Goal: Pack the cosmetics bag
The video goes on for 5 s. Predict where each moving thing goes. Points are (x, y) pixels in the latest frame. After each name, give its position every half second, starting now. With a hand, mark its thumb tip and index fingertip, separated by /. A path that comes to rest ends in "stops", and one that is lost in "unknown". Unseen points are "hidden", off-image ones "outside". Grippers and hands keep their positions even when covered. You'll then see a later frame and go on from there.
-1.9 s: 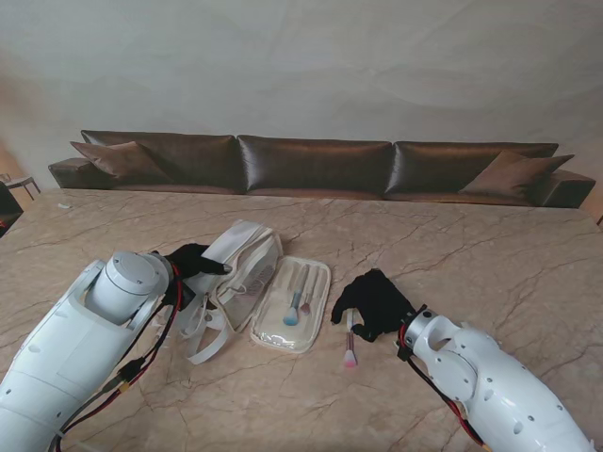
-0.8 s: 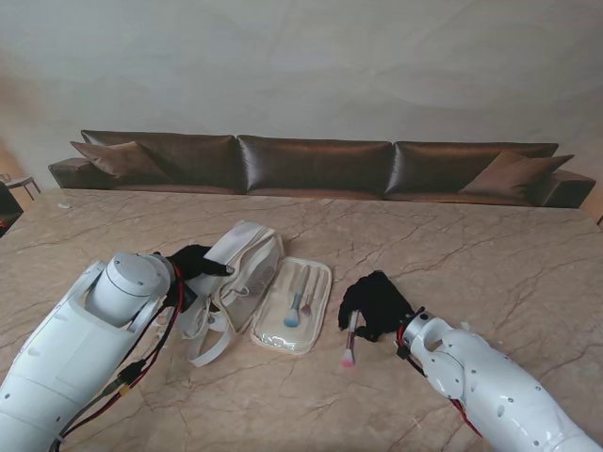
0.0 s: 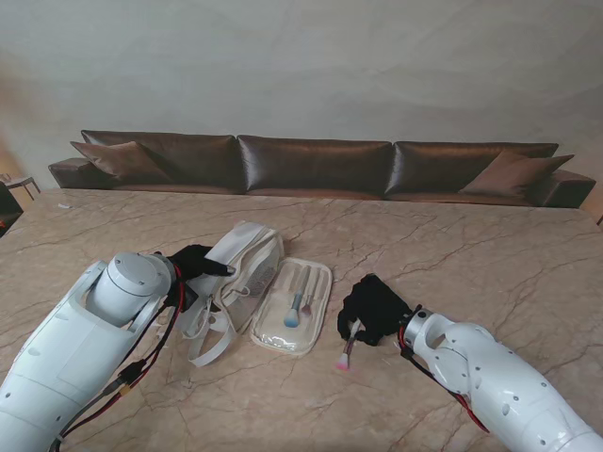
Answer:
pink makeup brush: (351, 343) (345, 343) (333, 334) (334, 339) (336, 345) (338, 349) (337, 349) (339, 351) (332, 337) (317, 323) (308, 318)
right hand: (356, 335)/(345, 337) (350, 331)/(339, 332) (338, 322)/(329, 322) (340, 326)/(330, 328) (342, 332)/(331, 333) (343, 339)/(331, 338) (343, 340)/(332, 339) (345, 340)/(337, 341) (338, 331)/(330, 330) (324, 319)/(316, 316) (313, 315)/(304, 313)

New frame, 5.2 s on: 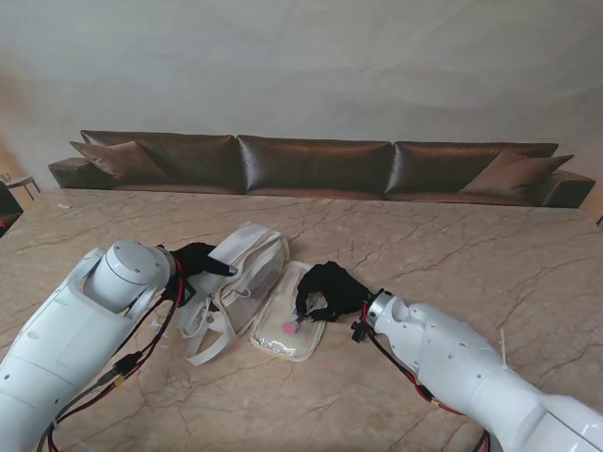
pink makeup brush: (306, 318) (306, 318) (308, 320) (309, 322) (312, 320) (320, 316) (321, 309) (321, 306) (322, 307) (325, 309) (327, 312)
left hand: (236, 271)/(222, 250) (236, 272)/(222, 250) (236, 273)/(222, 250) (235, 273)/(222, 250) (235, 273)/(222, 250) (236, 275)/(222, 252) (238, 276)/(224, 254) (240, 277)/(226, 255) (241, 277)/(227, 256) (242, 280)/(226, 260) (241, 283)/(226, 263)
right hand: (310, 315)/(301, 314) (310, 316)/(301, 315) (314, 317)/(305, 316) (316, 317)/(306, 316) (319, 315)/(309, 314) (326, 307)/(316, 306) (327, 300)/(318, 299) (333, 293)/(319, 282) (341, 286)/(330, 271) (341, 280)/(338, 263) (332, 278)/(334, 265)

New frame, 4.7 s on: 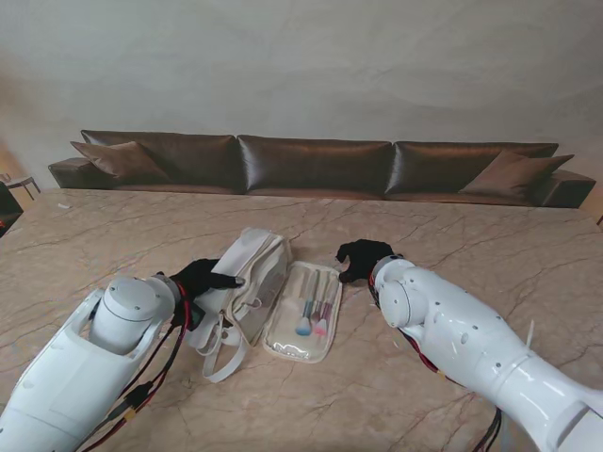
white cosmetics bag: (264, 299) (265, 301) (268, 302) (270, 303) (270, 302) (266, 298) (256, 298) (250, 301) (255, 304) stops
pink makeup brush: (326, 311) (327, 313) (326, 317) (323, 320) (318, 314) (306, 306) (290, 300) (282, 298) stops
blue makeup brush: (308, 306) (309, 309) (309, 311) (306, 313) (301, 308) (290, 303) hidden hidden hidden hidden hidden
left hand: (242, 282)/(226, 262) (242, 283)/(227, 264) (246, 282)/(230, 263) (251, 282)/(235, 262) (257, 285)/(242, 262) (257, 271)/(245, 259) (265, 276)/(255, 259) (258, 284)/(250, 264) (261, 281)/(249, 268) (263, 276)/(250, 268) (261, 275)/(248, 267)
right hand: (340, 279)/(339, 260) (328, 277)/(333, 267) (324, 277)/(335, 271) (320, 289)/(333, 293) (317, 299)/(327, 305) (307, 299)/(316, 306) (294, 296)/(301, 305) (285, 296)/(293, 304) (284, 297)/(293, 304) (287, 295)/(298, 302) (282, 292)/(295, 298)

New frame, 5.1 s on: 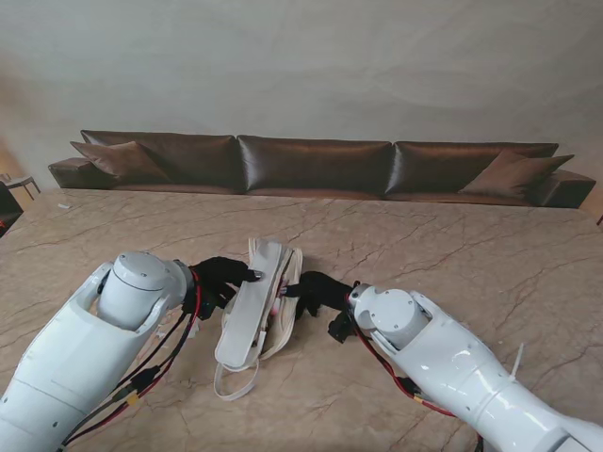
white cosmetics bag: (257, 306) (235, 301) (231, 301) (231, 299) (232, 298) (236, 293) (241, 290) (245, 291) (248, 297) stops
pink makeup brush: (280, 295) (260, 292) hidden hidden hidden hidden hidden hidden hidden hidden hidden
left hand: (261, 275)/(248, 267) (254, 271)/(237, 257) (253, 289)/(236, 254) (244, 299)/(240, 258) (234, 310)/(244, 262) (235, 301)/(243, 259) (236, 293)/(242, 256) (236, 296)/(240, 257) (238, 304)/(242, 263) stops
right hand: (281, 291)/(294, 297) (272, 300)/(268, 306) (265, 299)/(252, 303) (261, 299)/(246, 302) (257, 300)/(240, 301) (289, 296)/(274, 299) (319, 291)/(308, 295) (335, 281)/(328, 285) (327, 272)/(317, 268) (314, 277)/(307, 273) (314, 288)/(308, 283)

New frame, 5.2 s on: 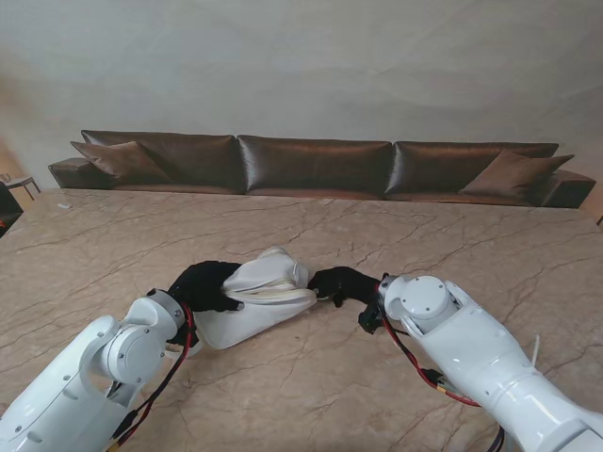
white cosmetics bag: (253, 299) (254, 301) (255, 302) (255, 302) (255, 301) (256, 301) (257, 299) (258, 299) (261, 303) (266, 309) (272, 312)
left hand: (242, 306)/(246, 266) (243, 307)/(247, 267) (244, 308)/(248, 267) (244, 307)/(249, 267) (244, 306)/(248, 267) (244, 304)/(248, 265) (244, 302)/(248, 263) (245, 301)/(249, 263) (250, 305)/(256, 268) (257, 311)/(266, 276) (265, 315)/(276, 282)
right hand: (316, 293)/(309, 286) (319, 300)/(313, 292) (322, 306)/(316, 296) (325, 306)/(319, 299) (322, 305)/(316, 296) (322, 307)/(317, 297) (324, 312)/(319, 302) (327, 312)/(321, 303) (333, 311)/(328, 302) (334, 299)/(328, 292) (322, 283)/(315, 276)

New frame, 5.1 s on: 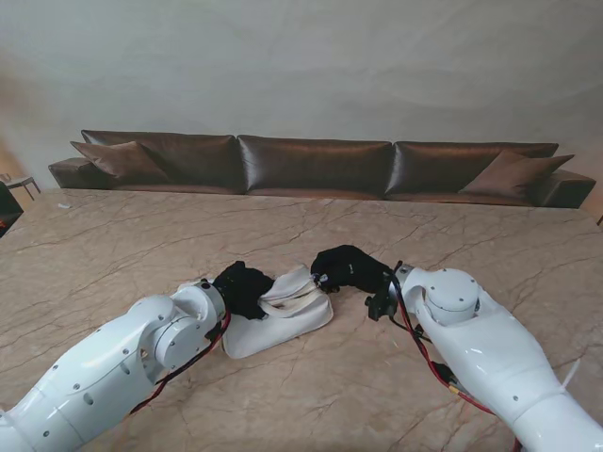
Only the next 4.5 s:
white cosmetics bag: (273, 313) (274, 316) (270, 316) (269, 316) (269, 315) (270, 315) (273, 316) (280, 319) stops
left hand: (266, 315)/(277, 282) (268, 321)/(278, 284) (272, 324)/(273, 278) (261, 320)/(263, 272) (242, 319)/(245, 278) (246, 315)/(246, 280) (248, 318)/(252, 283) (256, 322)/(262, 287) stops
right hand: (319, 281)/(313, 274) (316, 283)/(308, 276) (322, 296)/(315, 288) (325, 297)/(318, 289) (325, 299)/(318, 289) (325, 298)/(318, 289) (325, 295)/(318, 286) (325, 285)/(318, 278) (326, 286)/(317, 279) (325, 281)/(311, 270)

